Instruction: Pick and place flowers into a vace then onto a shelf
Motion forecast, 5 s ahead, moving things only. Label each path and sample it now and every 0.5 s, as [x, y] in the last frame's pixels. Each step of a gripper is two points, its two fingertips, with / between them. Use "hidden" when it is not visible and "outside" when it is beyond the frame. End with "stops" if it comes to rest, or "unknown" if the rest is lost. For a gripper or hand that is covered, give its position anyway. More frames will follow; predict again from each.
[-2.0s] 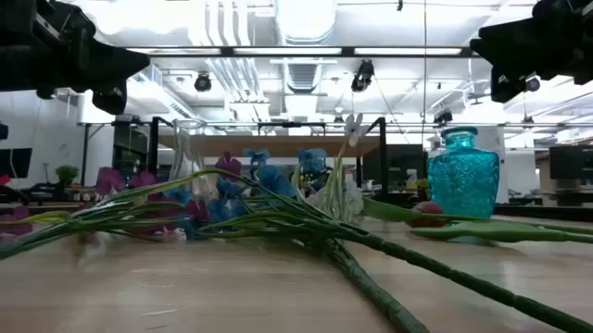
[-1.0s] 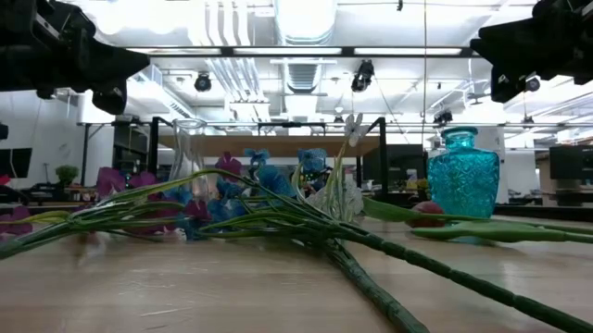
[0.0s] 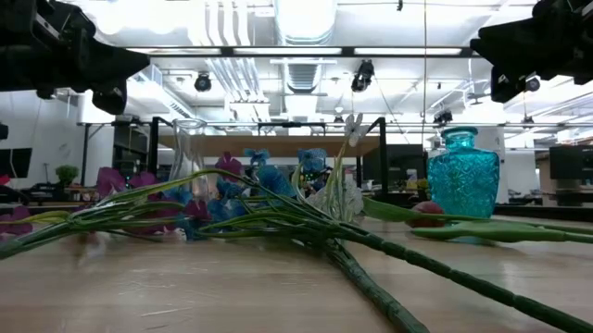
robot's right gripper: [477, 35]/[471, 42] [477, 35]/[471, 42] [477, 36]/[471, 42] [478, 35]/[471, 43] [477, 36]/[471, 42] [477, 35]/[471, 42] [477, 35]/[471, 41] [460, 12]/[448, 29] [412, 18]/[407, 37] [412, 68]/[412, 81] [458, 135]/[459, 141]

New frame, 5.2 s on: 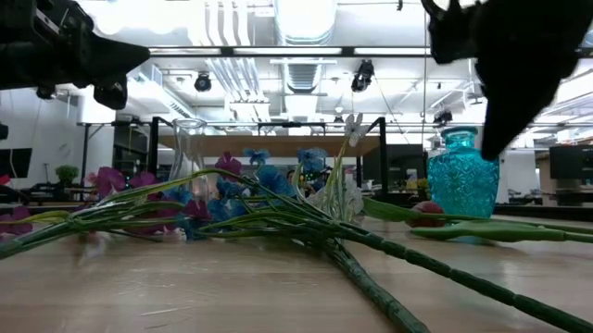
red and yellow tulip: [417, 214] [417, 214] [417, 214] [417, 214] [417, 214] [417, 214] [407, 204] [399, 173] [388, 124] [371, 71] [371, 20]
white flower bunch: [341, 224] [341, 224] [341, 224] [341, 224] [341, 224] [341, 224] [333, 223] stops
robot's right gripper: [490, 162]/[492, 164] [518, 182]/[521, 187] [505, 199]/[512, 202] [477, 218]/[484, 215] [480, 222]/[486, 219] [494, 231]/[496, 230] [487, 217]/[487, 217] [484, 173]/[485, 173] [465, 85]/[465, 85] [434, 88]/[434, 88] [401, 55]/[401, 56]

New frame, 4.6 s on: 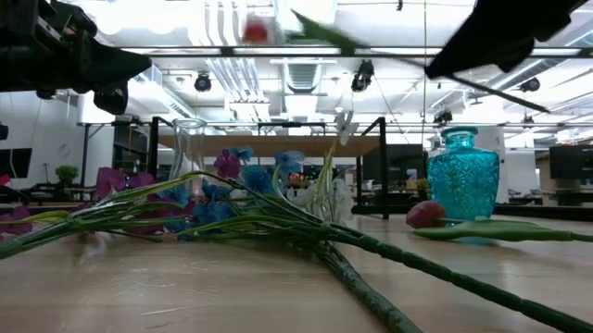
red and yellow tulip: [357, 50] [374, 12] [386, 36] [397, 58] [404, 73] [406, 69] [408, 67] [414, 92] stops
robot's right gripper: [425, 74]/[425, 74] [405, 52]/[405, 52] [415, 66]/[415, 66] [417, 91]/[417, 91] [427, 107]/[427, 108] [428, 103]/[429, 103] [428, 102]/[428, 102] [427, 100]/[429, 103] [418, 67]/[422, 75] [399, 69]/[412, 71] [402, 90]/[417, 90]

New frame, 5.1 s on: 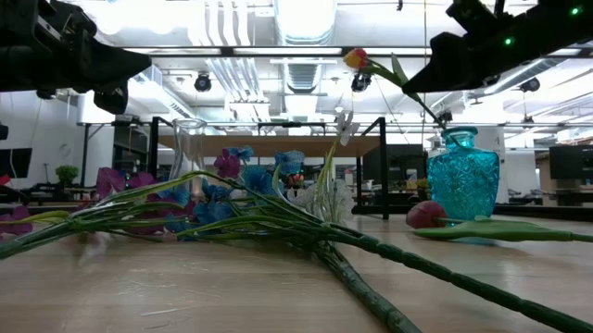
red and yellow tulip: [412, 95] [413, 95] [413, 95] [414, 92] [417, 87] [421, 82] [425, 89] [428, 91] [433, 85] [433, 87] [432, 92]
robot's right gripper: [402, 91]/[416, 90] [403, 92]/[414, 92] [405, 92]/[409, 92] [407, 85]/[407, 85] [415, 80]/[415, 80] [419, 81]/[420, 81] [424, 94]/[424, 94] [418, 82]/[422, 88] [404, 18]/[411, 30] outside/[431, 2] outside

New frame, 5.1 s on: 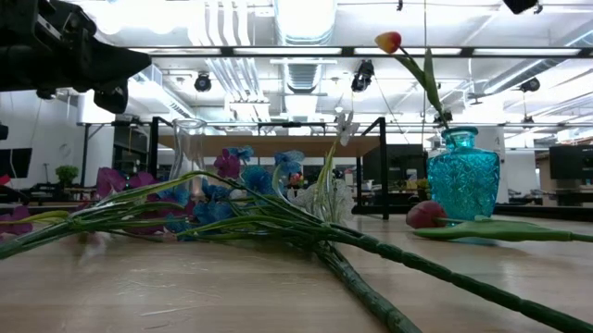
dark red tulip: [498, 229] [498, 229] [499, 229] [499, 229] [500, 229] [491, 224] [465, 192] [435, 130] [405, 68] [405, 27] [442, 24]
robot's right gripper: outside [455, 24]/[468, 56] [490, 140]/[511, 150] [504, 207]/[528, 207] [535, 243]/[557, 236] [574, 256]/[583, 251] [481, 181]/[481, 181] [419, 68]/[419, 68] [362, 49]/[362, 49] outside outside

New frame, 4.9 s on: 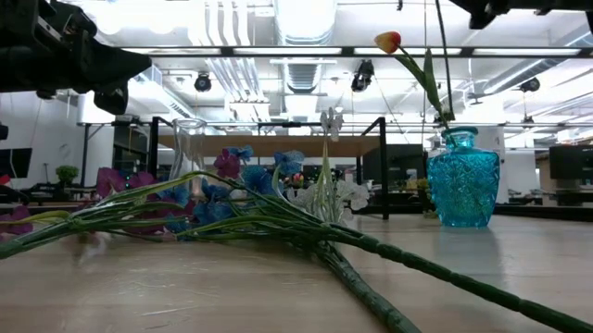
red and yellow tulip: [432, 93] [451, 90] [453, 90] [461, 93] [464, 93] [467, 93] [467, 93] [464, 97] [464, 97] [463, 92] [444, 87]
dark red tulip: [441, 23] [444, 28] [439, 28] [435, 33] [434, 56] [432, 78] [428, 83] [429, 77] [432, 72] [449, 60] [463, 53]
robot's right gripper: outside [433, 19]/[433, 19] [427, 3]/[427, 3] [422, 14]/[422, 14] [422, 60]/[422, 60] [427, 92]/[427, 92] [426, 92]/[426, 92] [422, 82]/[425, 88] [428, 71]/[429, 82] [445, 54]/[440, 69] [473, 32]/[459, 53]

